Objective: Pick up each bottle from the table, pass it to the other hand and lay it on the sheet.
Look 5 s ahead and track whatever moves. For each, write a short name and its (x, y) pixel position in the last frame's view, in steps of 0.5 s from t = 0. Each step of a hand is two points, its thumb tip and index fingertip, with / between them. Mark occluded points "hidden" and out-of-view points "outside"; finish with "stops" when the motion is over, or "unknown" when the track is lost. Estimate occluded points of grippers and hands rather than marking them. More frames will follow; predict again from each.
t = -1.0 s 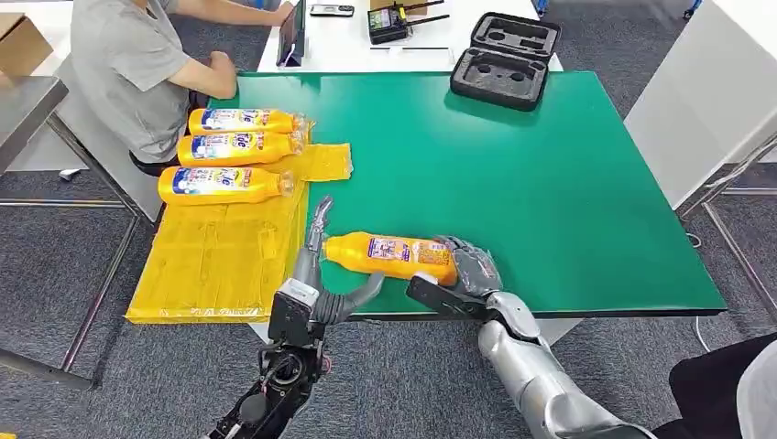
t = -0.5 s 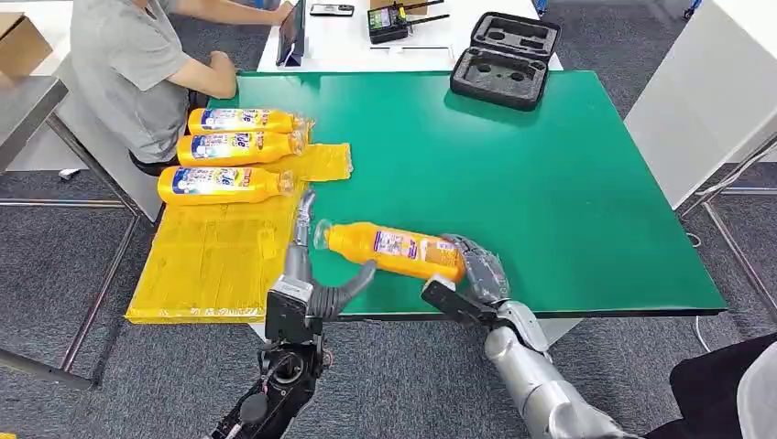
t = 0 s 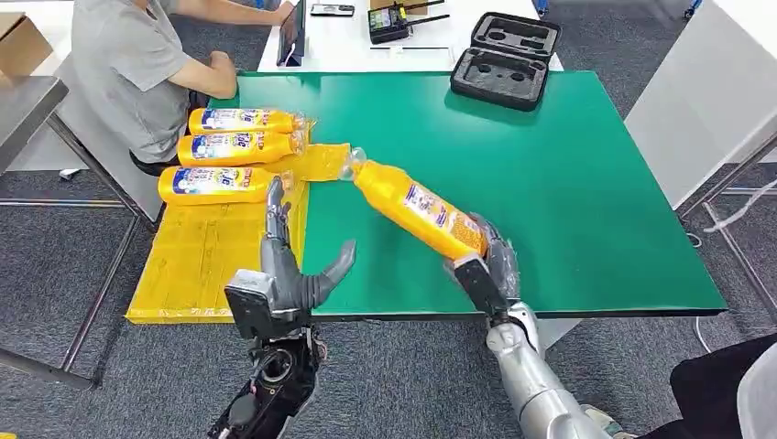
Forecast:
orange detergent bottle: (420, 209) (381, 199) (374, 210) (366, 221) (362, 228) (351, 236) (344, 240) (345, 242) (346, 243) (337, 232) (326, 217)
white cable: (742, 210) (753, 230) (744, 227) (734, 224) (730, 241) (729, 251) (728, 247) (728, 243) (728, 239) (731, 239) (735, 240)
left robot hand: (352, 243)/(278, 178) (368, 272)/(323, 210) (361, 266)/(314, 205) (354, 261)/(306, 201) (353, 260)/(304, 203) (357, 264)/(309, 212) (360, 267)/(314, 219) (361, 267)/(316, 223) (362, 268)/(319, 226) (346, 254)/(319, 211) (327, 236)/(319, 190)
right robot hand: (446, 263)/(470, 215) (410, 260)/(436, 207) (407, 269)/(430, 215) (403, 279)/(425, 223) (402, 284)/(422, 226) (394, 290)/(411, 233) (387, 296)/(406, 234) (386, 301)/(408, 229) (384, 306)/(411, 224) stops

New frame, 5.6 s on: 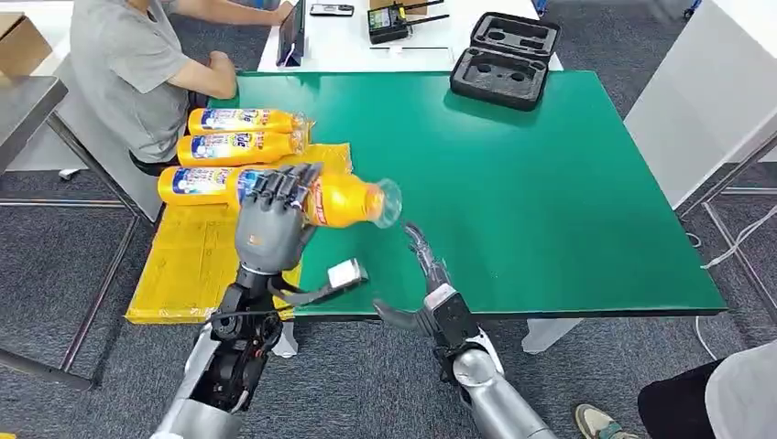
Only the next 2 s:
orange detergent bottle: (313, 199) (304, 198) (295, 198) (279, 194) (260, 202)
white round object: hidden hidden (737, 253) (693, 283) (661, 303)
white cable: (739, 241) hidden hidden (766, 223) (765, 226)
left robot hand: (303, 215)/(318, 166) (300, 214)/(317, 169) (297, 213)/(317, 172) (284, 209)/(303, 170) (273, 216)/(291, 176)
bystander's hand: outside outside (721, 267)/(697, 256) (681, 293)/(653, 287) (651, 310)/(620, 307)

